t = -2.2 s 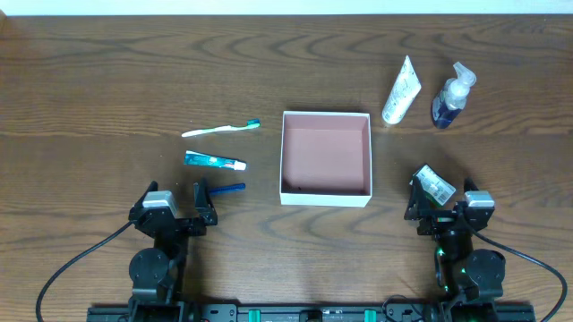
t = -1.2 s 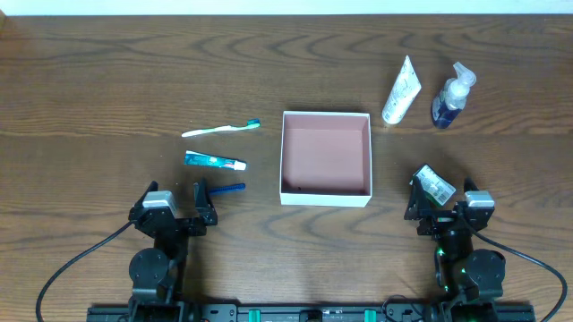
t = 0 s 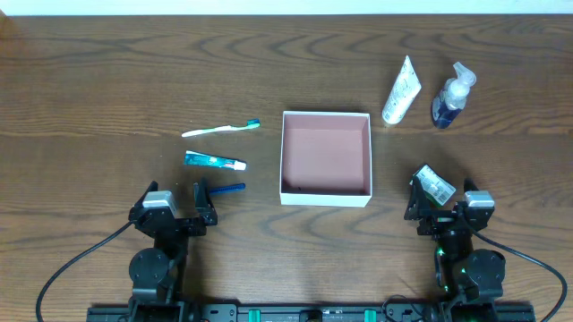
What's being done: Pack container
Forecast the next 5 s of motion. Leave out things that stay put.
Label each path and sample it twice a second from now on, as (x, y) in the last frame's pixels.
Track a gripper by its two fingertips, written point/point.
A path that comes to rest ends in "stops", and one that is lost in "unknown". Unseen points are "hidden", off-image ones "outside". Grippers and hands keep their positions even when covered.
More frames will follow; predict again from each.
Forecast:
white lotion tube: (402, 92) (402, 92) (402, 92) (402, 92) (402, 92) (402, 92) (402, 92) (401, 92) (405, 91) (404, 85) (356, 96)
robot's right gripper: (418, 179)/(465, 180) (418, 179)/(465, 180) (419, 178)/(466, 180) (413, 177)/(461, 173) (416, 115)/(474, 98) (386, 79)/(429, 68) (392, 80)/(416, 75) (405, 82)/(408, 81) (413, 83)/(413, 83) (437, 67)/(437, 67) (365, 89)/(365, 89)

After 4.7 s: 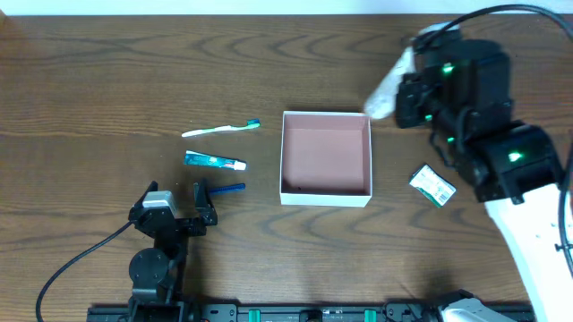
white lotion tube: (394, 84) (331, 105) (317, 109) (302, 113) (294, 117) stops
robot's right gripper: (407, 77)/(407, 77) (340, 97)/(340, 97) (316, 101)/(316, 101) (307, 102)/(307, 102) (299, 103)/(299, 103) (286, 104)/(309, 103) (296, 88)/(329, 85) (418, 96)/(462, 106) (422, 159)/(457, 172) (428, 175)/(468, 186) (423, 176)/(466, 184)

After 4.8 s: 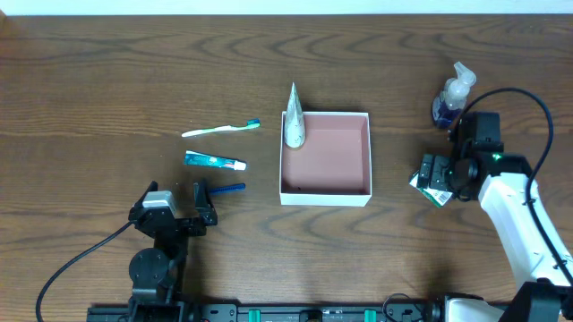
green and white soap packet: (432, 185) (433, 187) (434, 189) (434, 194) (433, 201) (434, 207) (434, 207) (434, 207) (431, 206) (429, 201) (423, 185)
robot's right gripper: (426, 175)/(469, 183) (421, 167)/(463, 175) (411, 172)/(451, 176) (419, 181)/(438, 186) (419, 178)/(445, 192) (425, 177)/(463, 190) (420, 187)/(458, 195) (414, 196)/(451, 203) (414, 205)/(444, 210) (419, 203)/(437, 206) (420, 186)/(437, 190)

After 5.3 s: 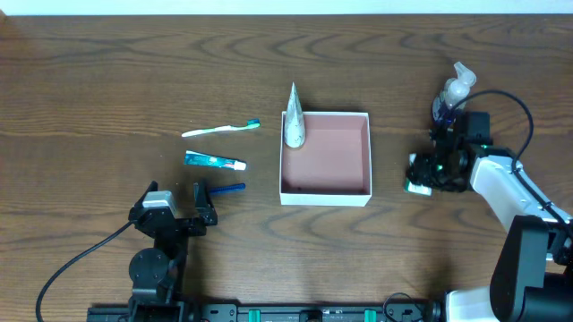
green and white soap packet: (420, 175) (399, 152) (411, 145) (378, 148) (346, 151) (316, 155) (301, 160) (296, 167) stops
robot's right gripper: (410, 173)/(427, 177) (390, 151)/(403, 154) (403, 143)/(414, 146) (367, 133)/(378, 130) (323, 143)/(341, 141) (306, 156)/(324, 155) (290, 161)/(307, 161) (286, 162)/(308, 162) (293, 164)/(318, 164) (395, 106)/(429, 112) (446, 75)/(483, 78)

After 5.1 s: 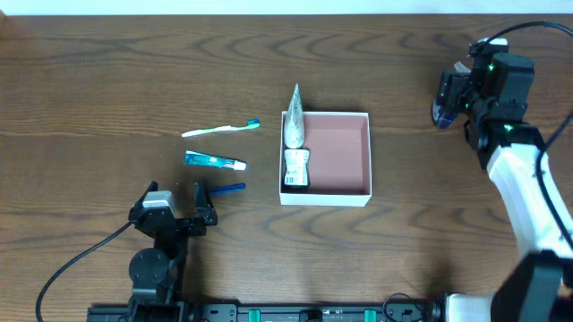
blue soap pump bottle: (452, 97) (452, 97) (451, 96) (454, 87) (415, 87) (354, 106) (335, 117) (326, 123) (321, 122) stops
robot's right gripper: (447, 75)/(483, 78) (451, 81)/(475, 82) (455, 79)/(466, 80) (463, 64)/(475, 64) (441, 60)/(450, 62) (365, 82)/(374, 83) (335, 101)/(346, 101) (325, 104)/(335, 103) (316, 102)/(328, 101) (308, 104)/(331, 100) (336, 129)/(363, 123)

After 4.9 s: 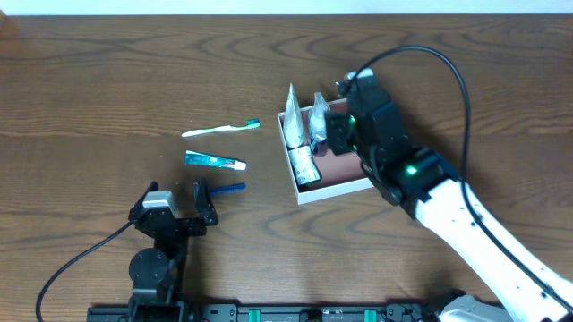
robot's left gripper: (158, 183)/(206, 184) (158, 183)/(206, 184) (158, 183)/(206, 184) (158, 183)/(206, 184) (158, 183)/(206, 184) (158, 183)/(206, 184) (165, 184)/(212, 187) (186, 176)/(228, 172) (213, 171)/(249, 164) (204, 170)/(234, 153) (197, 174)/(225, 151)
robot's right gripper: (329, 115)/(358, 109) (344, 158)/(358, 154) (364, 174)/(364, 174) (361, 184)/(361, 184) (362, 158)/(391, 156) (475, 122)/(522, 148) (490, 127)/(536, 156) stops

